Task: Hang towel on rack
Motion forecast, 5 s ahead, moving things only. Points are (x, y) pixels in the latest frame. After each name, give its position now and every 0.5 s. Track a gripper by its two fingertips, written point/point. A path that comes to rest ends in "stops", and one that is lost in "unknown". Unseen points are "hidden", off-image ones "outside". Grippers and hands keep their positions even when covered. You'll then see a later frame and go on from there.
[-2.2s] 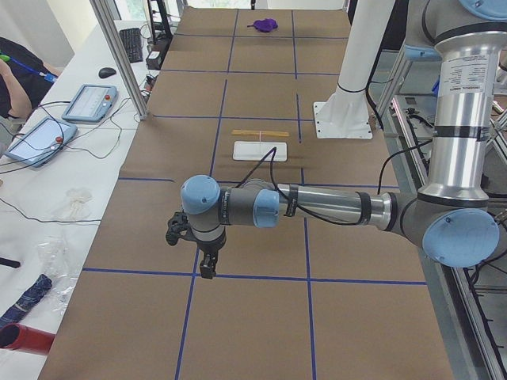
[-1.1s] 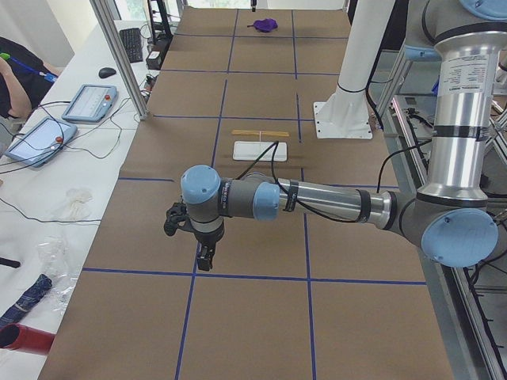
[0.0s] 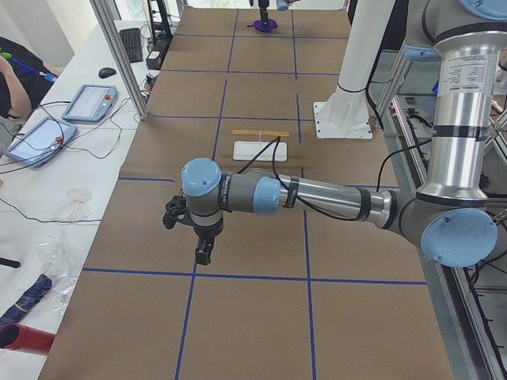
purple towel: (265, 25) (265, 25) (255, 21) (245, 17) (234, 15) (220, 36) (221, 52) (229, 53) (238, 51) (248, 55) (251, 55)
robot's left gripper: (207, 261)/(216, 234) (207, 260)/(216, 234) (207, 260)/(216, 233) (204, 252)/(215, 226) (183, 228)/(199, 205) (171, 194)/(187, 173) (179, 162)/(188, 140) (200, 140)/(199, 118) (221, 111)/(213, 92) (234, 92)/(223, 74) (247, 82)/(236, 65)
robot's right gripper: (267, 31)/(264, 26) (267, 33)/(265, 28) (266, 32)/(265, 31) (258, 26)/(258, 25) (234, 18)/(233, 17) (218, 35)/(218, 35) (222, 57)/(221, 57) (230, 49)/(229, 49) (240, 44)/(239, 45) (250, 50)/(249, 50) (252, 50)/(251, 50)

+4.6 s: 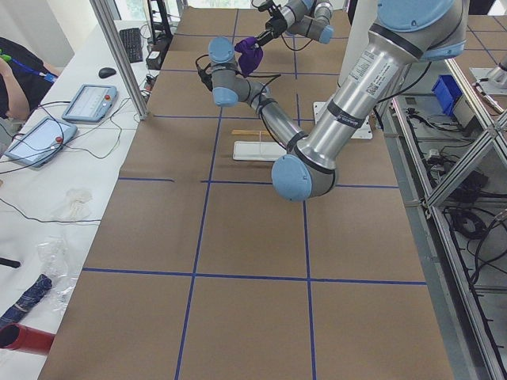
purple towel: (250, 55) (252, 55) (254, 54) (254, 53) (254, 53) (254, 67) (252, 94) (249, 96) (247, 95) (254, 91) (244, 93)
robot's left gripper: (236, 89)/(225, 72) (249, 81)/(238, 64) (251, 76)/(241, 59) (250, 71)/(246, 64) (248, 71)/(248, 70) (248, 71)/(248, 71) (248, 73)/(248, 72) (249, 73)/(248, 73) (250, 70)/(249, 70) (247, 59)/(247, 58) (239, 56)/(239, 56)
robot's right gripper: (250, 51)/(249, 51) (252, 49)/(251, 50) (253, 49)/(252, 49) (253, 48)/(252, 48) (254, 47)/(253, 47) (258, 45)/(253, 47) (266, 38)/(256, 43) (269, 27)/(257, 32) (256, 13)/(246, 15) (238, 7)/(233, 5) (250, 16)/(246, 11)

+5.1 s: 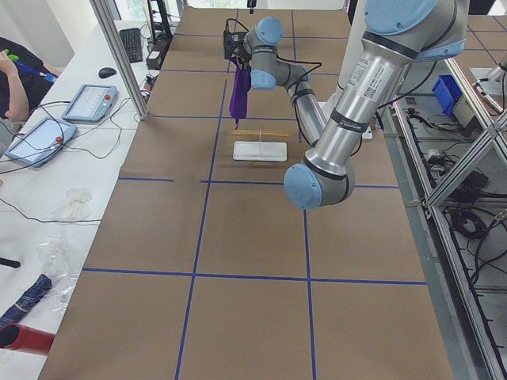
purple towel: (240, 93) (251, 98) (261, 104) (270, 115) (265, 127) (259, 140) (256, 146) stops
robot's left gripper: (237, 59)/(237, 58) (242, 65)/(242, 65) (258, 77)/(258, 77) (263, 90)/(262, 90) (252, 112)/(252, 111) (243, 130)/(243, 129) (243, 144)/(240, 132) (234, 154)/(235, 138) (212, 170)/(220, 154) (196, 209)/(209, 192) (199, 262)/(211, 237)
robot's right gripper: (253, 17)/(250, 11) (259, 18)/(258, 12) (262, 15)/(261, 9) stops

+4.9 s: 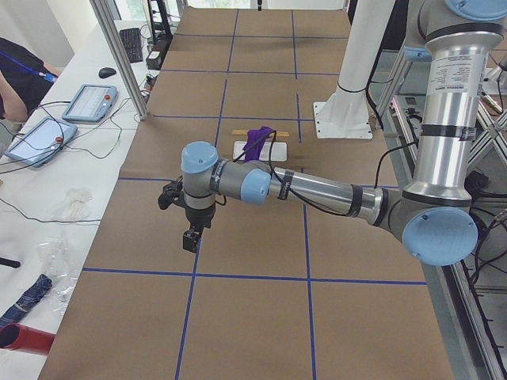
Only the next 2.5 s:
robot's left gripper: (193, 250)/(207, 228) (211, 276)/(219, 249) stops

